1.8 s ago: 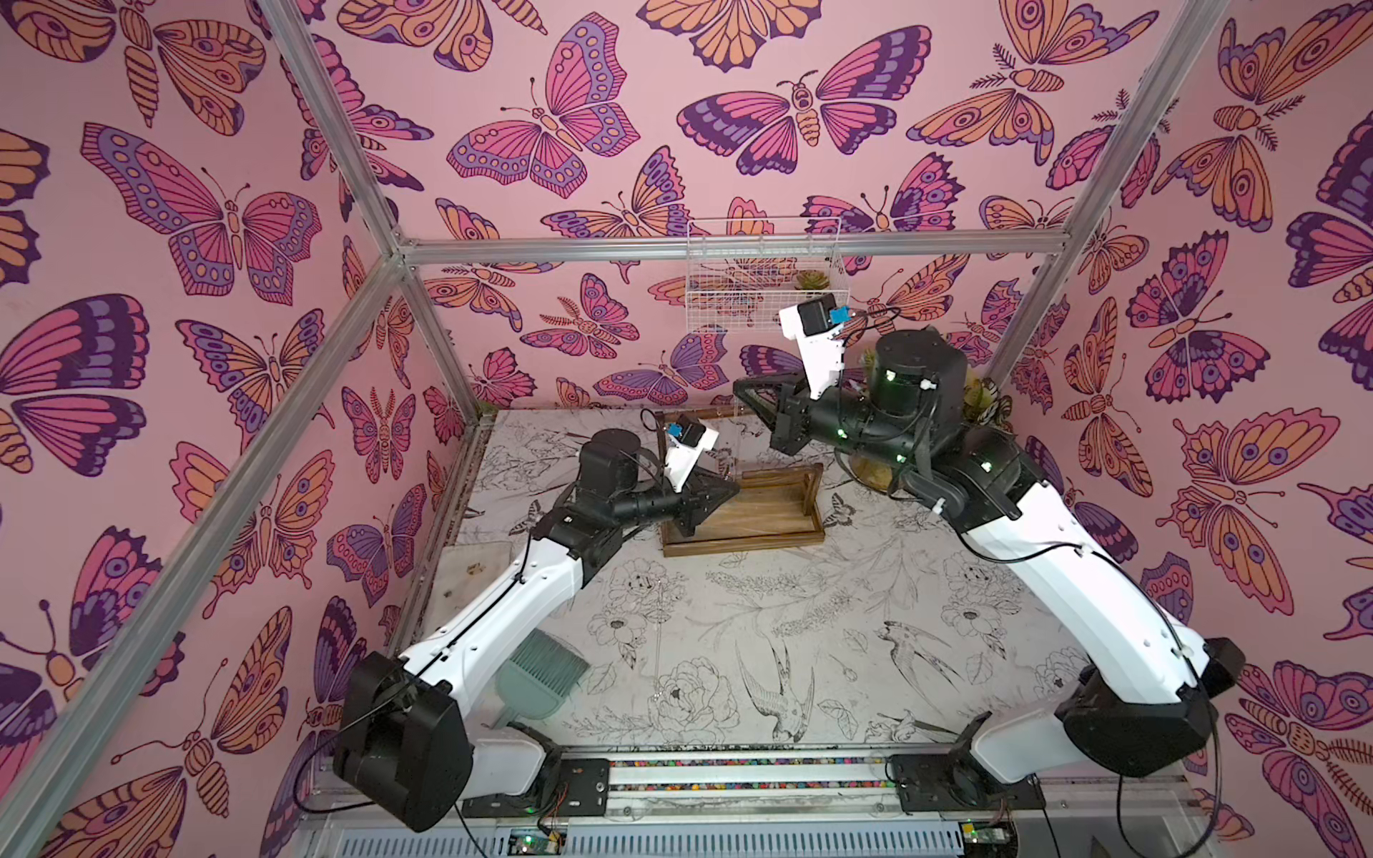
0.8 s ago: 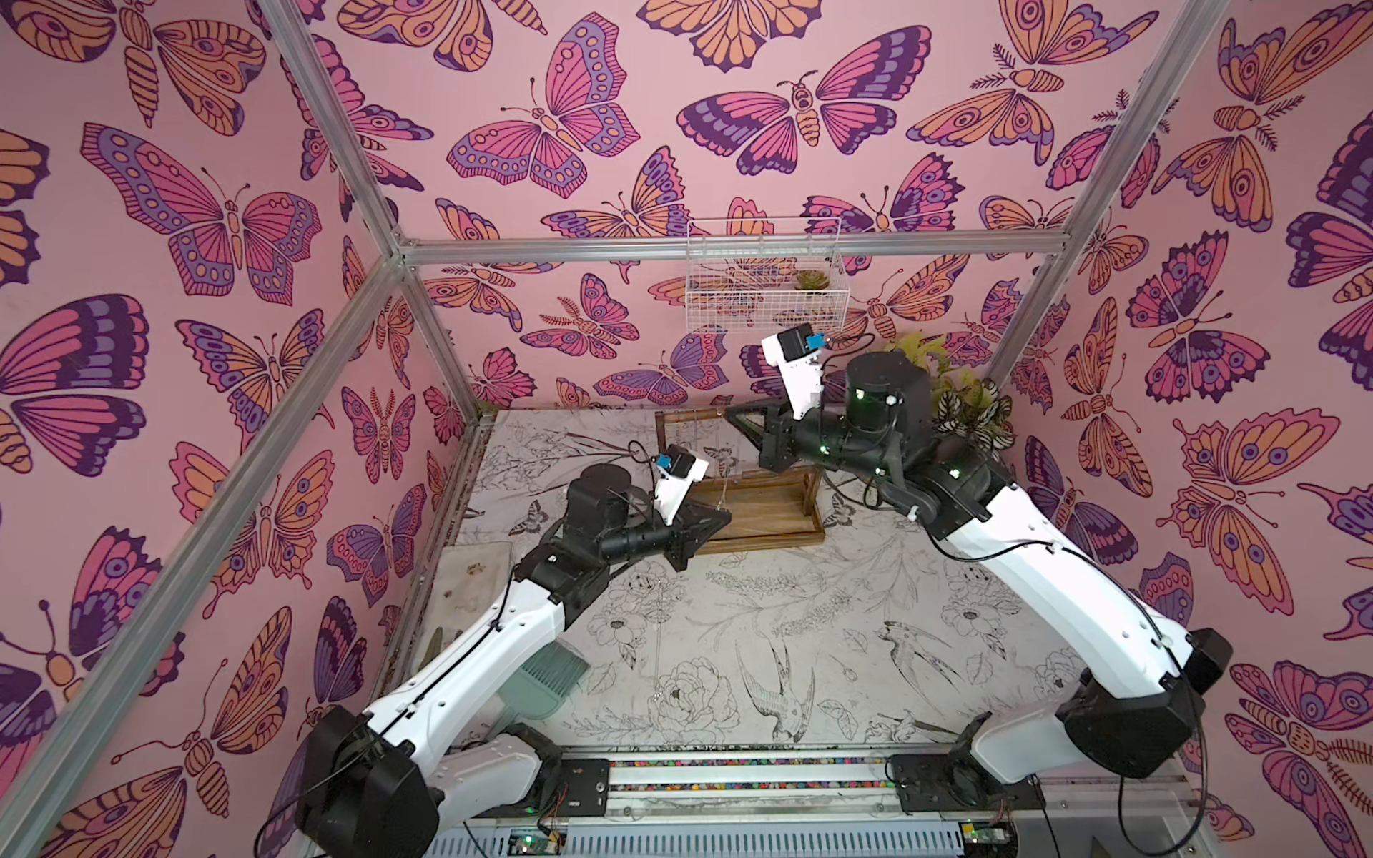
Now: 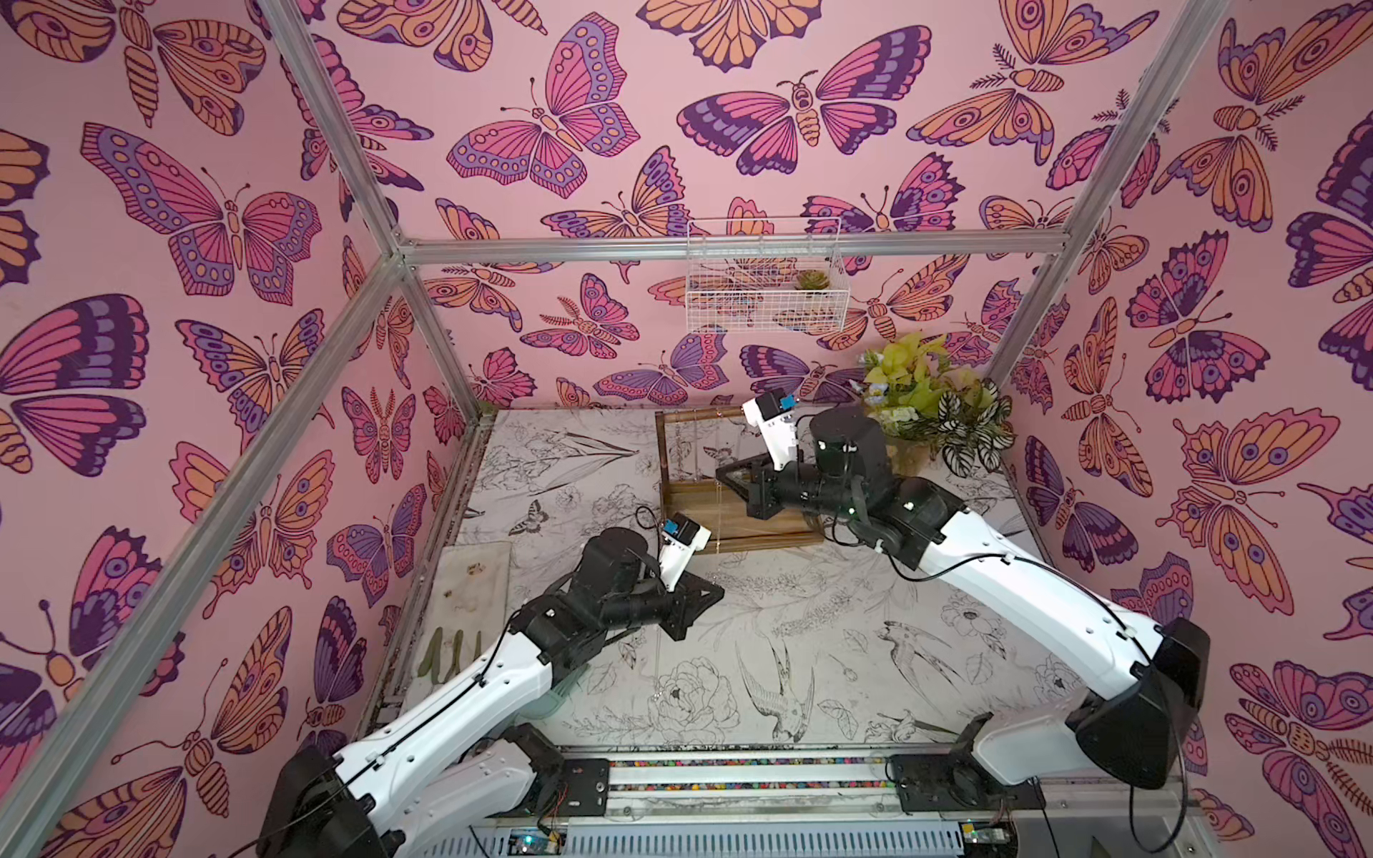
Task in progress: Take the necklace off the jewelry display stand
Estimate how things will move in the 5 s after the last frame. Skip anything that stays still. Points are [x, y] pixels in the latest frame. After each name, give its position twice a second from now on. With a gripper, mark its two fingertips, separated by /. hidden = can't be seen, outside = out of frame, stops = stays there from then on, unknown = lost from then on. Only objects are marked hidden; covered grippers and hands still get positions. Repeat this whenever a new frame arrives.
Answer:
thin gold chain necklace: [719, 532] [712, 571] [702, 602] [693, 623] [687, 635] [685, 640] stops
robot's left gripper: [721, 591]/[722, 593] [710, 626]/[712, 627] [696, 659]/[699, 660] [689, 671]/[692, 672] [680, 686]/[682, 687] [679, 691]/[681, 692] stops
robot's right gripper: [717, 474]/[718, 473] [714, 515]/[715, 514] [702, 546]/[703, 545] [693, 571]/[693, 571] [692, 585]/[692, 584] [684, 583]/[685, 582] [681, 583]/[682, 583] [683, 588]/[684, 587] [686, 593]/[689, 592] stops

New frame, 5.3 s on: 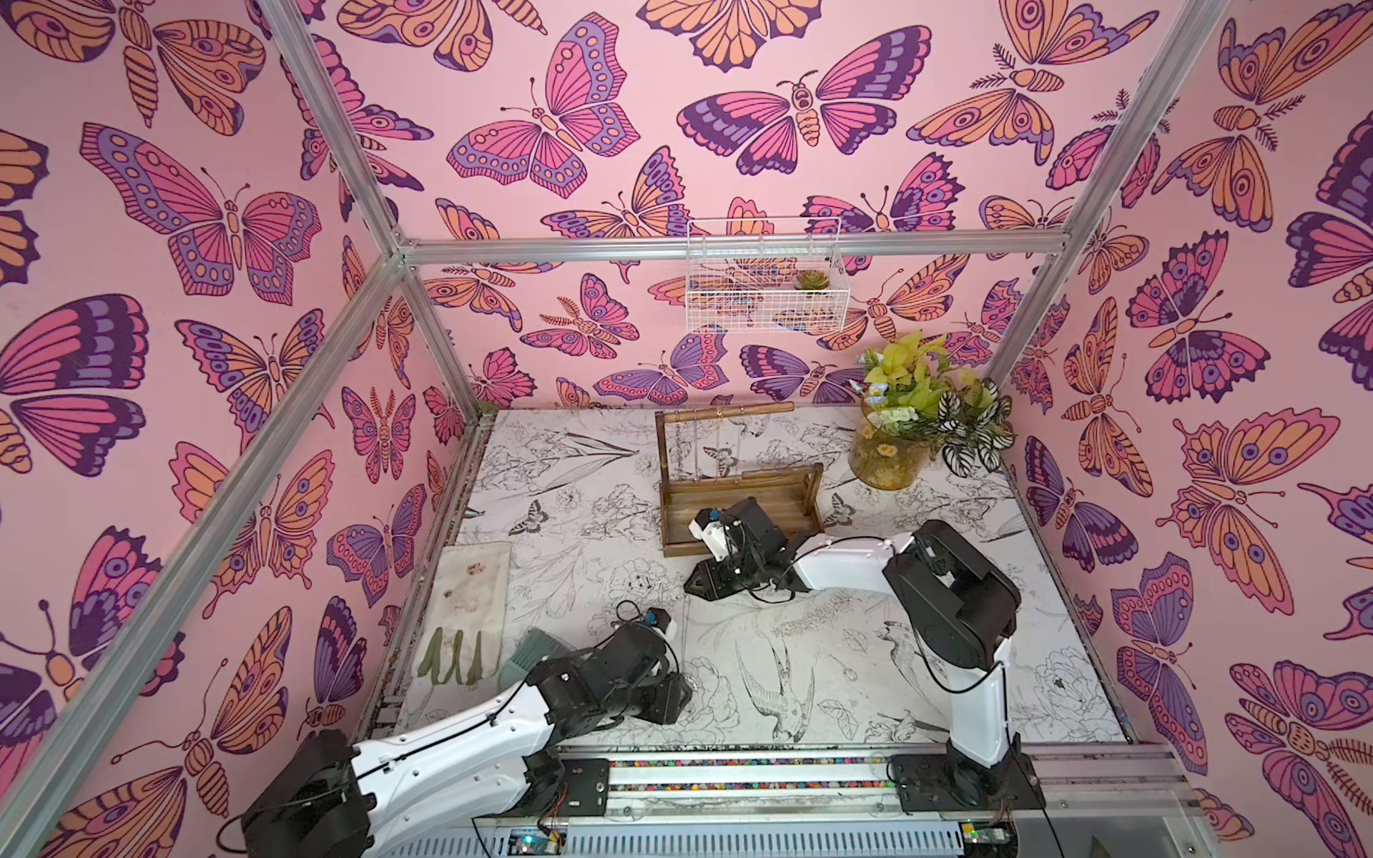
robot's left gripper: [663, 687]/[690, 693] [663, 647]/[705, 660] [642, 576]/[690, 582] [646, 554]/[695, 561] [646, 549]/[695, 555] [645, 549]/[694, 555] [645, 550]/[694, 557] stops
robot's right gripper: [685, 589]/[697, 585] [687, 568]/[708, 562] [725, 520]/[758, 514] [737, 456]/[775, 450] [738, 439]/[762, 434] [736, 433]/[755, 430] [736, 424]/[752, 422] [731, 422]/[742, 420] [735, 422]/[739, 421] [740, 419]/[741, 419] [747, 412]/[748, 412]

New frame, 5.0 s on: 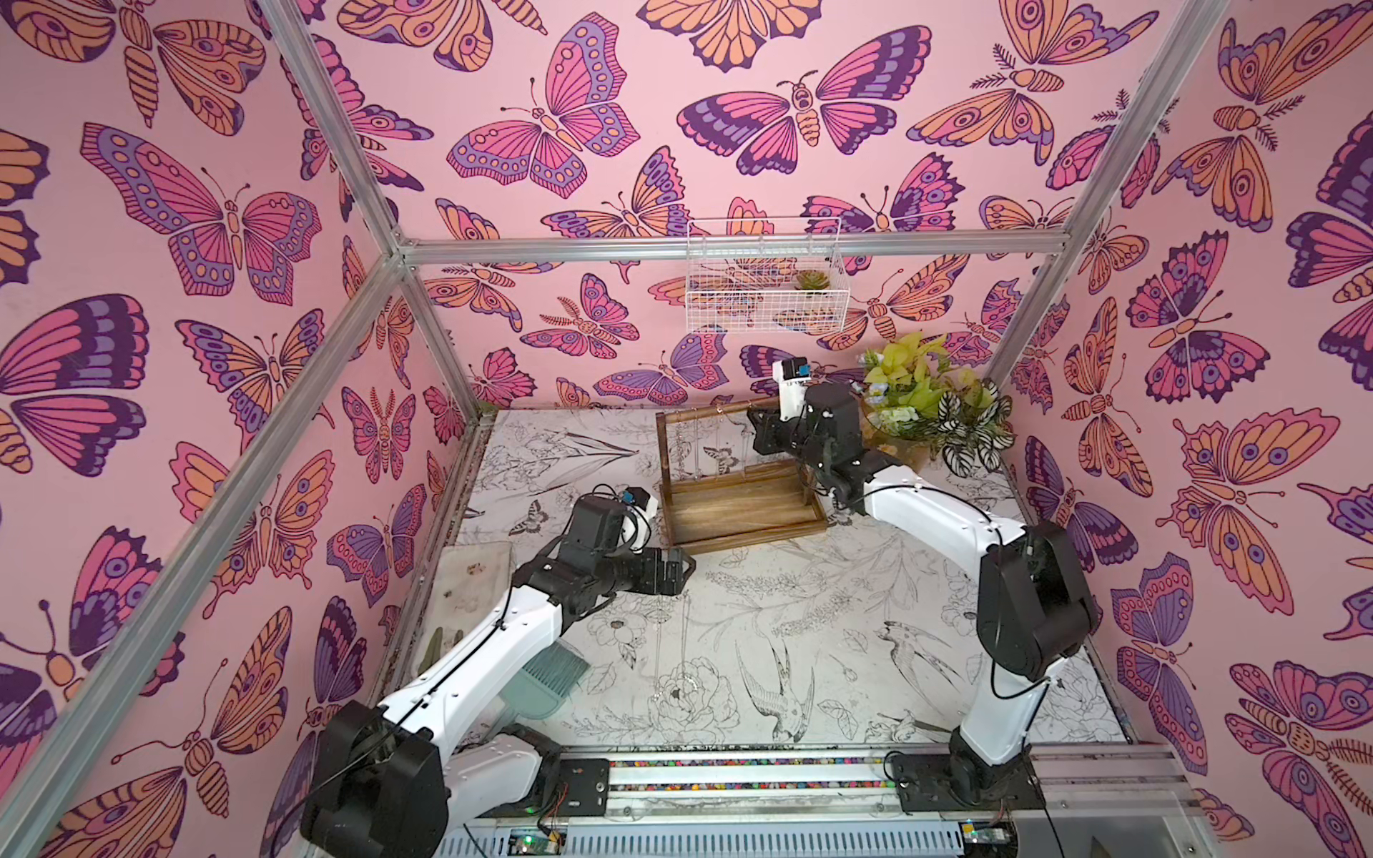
thin chain necklace: [751, 444] [766, 442] [787, 438] [797, 420] [807, 403] [811, 387] [801, 392] [788, 417] [771, 462] [770, 480] [775, 486]
robot's left gripper: [646, 560]/[694, 565] [648, 560]/[695, 565] [649, 561]/[696, 566] [650, 559]/[697, 564] [652, 558]/[699, 564] [663, 551]/[708, 558] [677, 534]/[720, 546] [699, 517]/[735, 538] [723, 510]/[754, 546] [737, 497]/[764, 535] [773, 500]/[790, 534]
robot's right gripper: [748, 411]/[749, 411] [768, 407]/[769, 407] [788, 403]/[789, 403] [797, 395]/[798, 395] [808, 368]/[809, 368] [816, 340]/[817, 340] [808, 337]/[809, 337] [791, 362]/[792, 361] [772, 412]/[773, 411] [772, 427]/[773, 427] [781, 433]/[782, 432]

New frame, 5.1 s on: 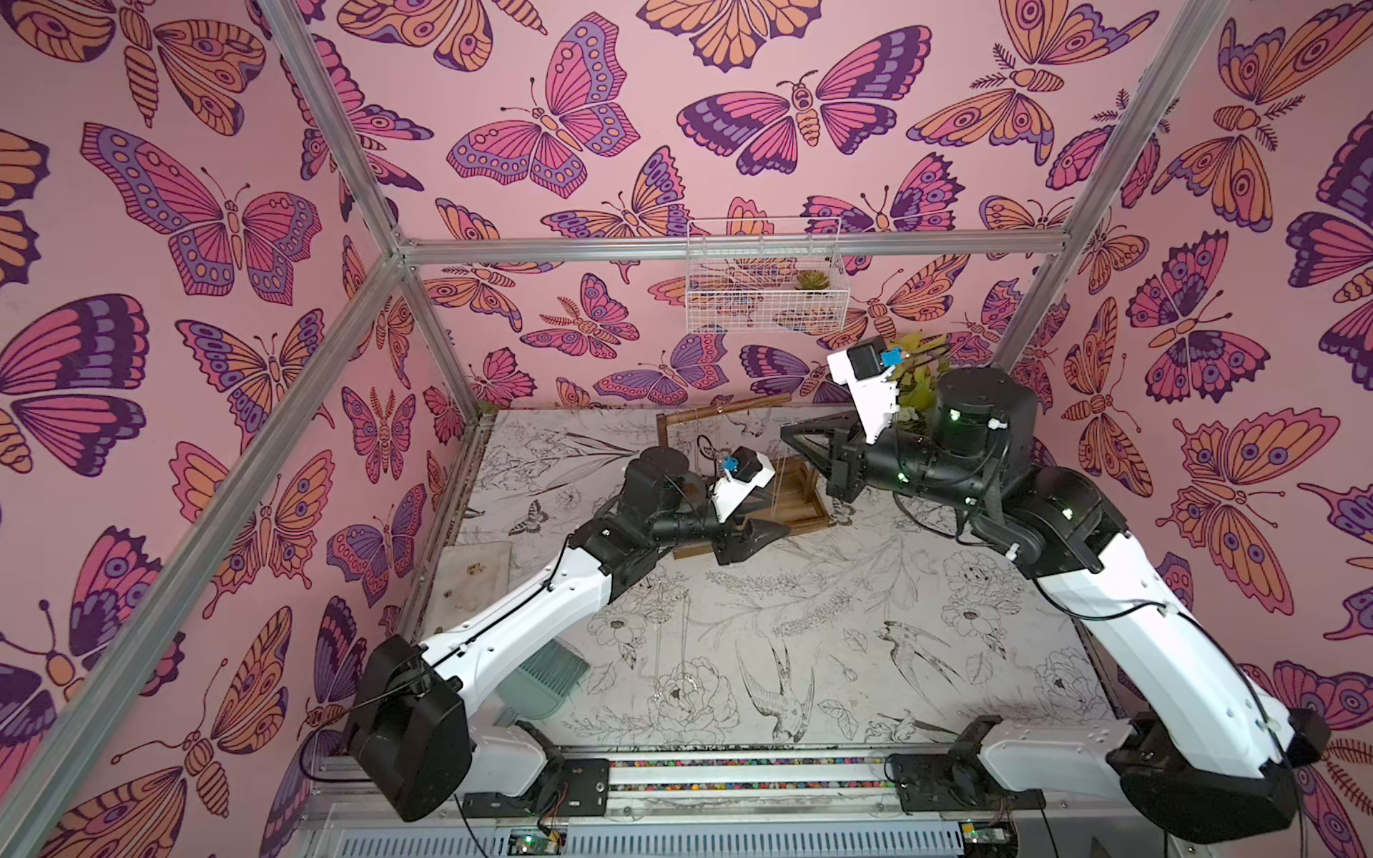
thin chain necklace: [777, 487] [783, 483] [785, 478] [780, 483] [765, 511] [751, 551] [743, 574] [734, 596] [726, 616] [723, 632] [724, 644]
robot's left gripper: [777, 502]/[791, 530] [785, 507]/[793, 523] [786, 510]/[790, 518] [784, 515]/[786, 518] [762, 547]/[763, 549] [748, 602]/[750, 604] [743, 626]/[745, 628] [736, 655]/[738, 657] [723, 668]/[725, 670] [721, 676]/[723, 677] [727, 684]/[729, 685]
robot's right gripper: [781, 432]/[782, 431] [788, 425]/[789, 425] [788, 421]/[789, 420] [787, 424]/[788, 423] [761, 463]/[762, 462] [751, 496]/[752, 495] [749, 519]/[750, 519] [743, 542]/[744, 542] [728, 556]/[729, 555] [722, 570]/[723, 570] [722, 584]/[723, 583]

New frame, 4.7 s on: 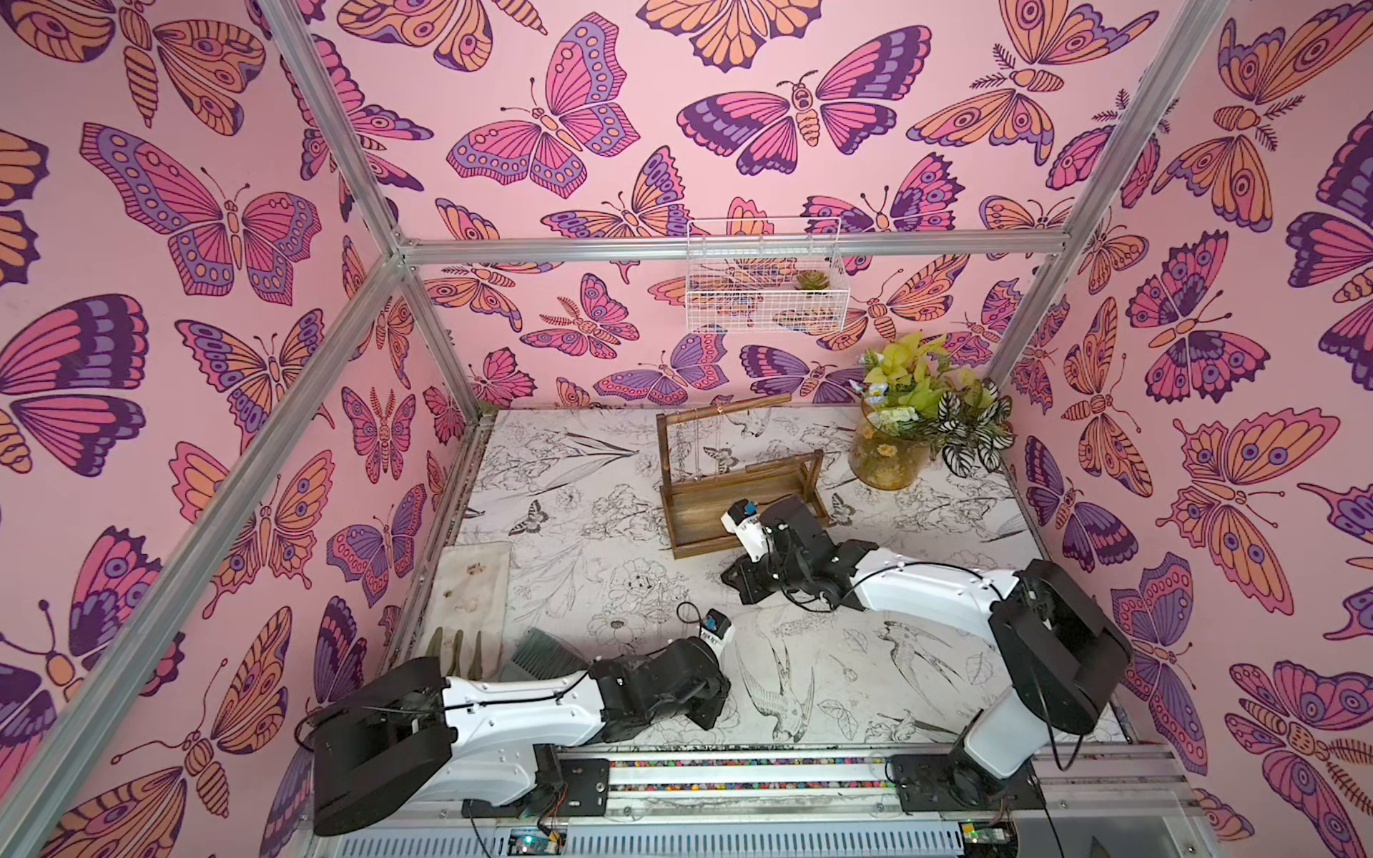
robot's left gripper: [723, 679]/[726, 681] [726, 688]/[728, 689] [726, 687]/[728, 689] [727, 689]/[729, 690] [727, 690]/[729, 691] [723, 689]/[732, 695] [718, 687]/[736, 698] [711, 678]/[741, 696] [680, 640]/[731, 668] [645, 563]/[700, 579] [635, 544]/[688, 554]
robot's right gripper: [722, 579]/[723, 578] [723, 587]/[724, 587] [724, 592]/[725, 592] [723, 591]/[724, 590] [722, 589]/[723, 589] [723, 590]/[724, 590] [720, 592]/[728, 588] [715, 595]/[738, 585] [726, 569]/[759, 558] [746, 483]/[777, 477] [724, 444]/[746, 440]

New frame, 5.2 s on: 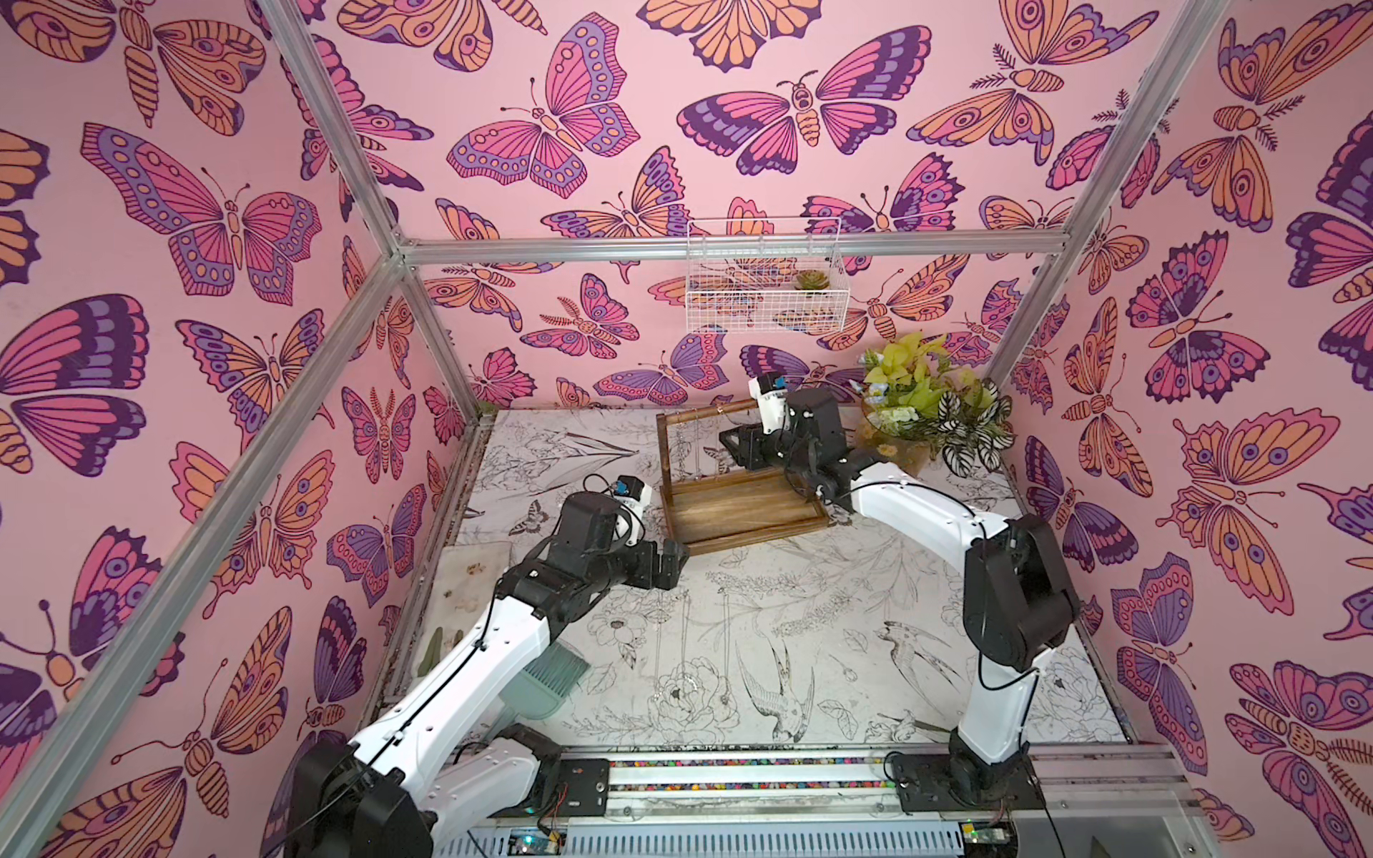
thin chain necklace: [717, 444] [717, 444] [717, 444] [717, 444] [722, 446] [734, 446] [766, 440] [792, 434] [807, 435] [814, 419] [815, 416]
robot's left gripper: [637, 543]/[688, 552] [639, 543]/[689, 552] [639, 544]/[689, 553] [637, 543]/[687, 552] [636, 546]/[686, 556] [637, 550]/[686, 560] [637, 551]/[686, 562] [638, 552]/[687, 562] [639, 553]/[688, 563] [647, 549]/[694, 559] [667, 534]/[713, 548]
robot's right gripper: [720, 436]/[739, 432] [711, 428]/[725, 425] [711, 426]/[717, 425] [713, 424]/[715, 424] [718, 423]/[719, 422] [731, 416]/[732, 416] [767, 407]/[768, 407] [796, 398]/[797, 398] [810, 399]/[811, 399] [818, 377]/[820, 377] [819, 370]/[820, 369]

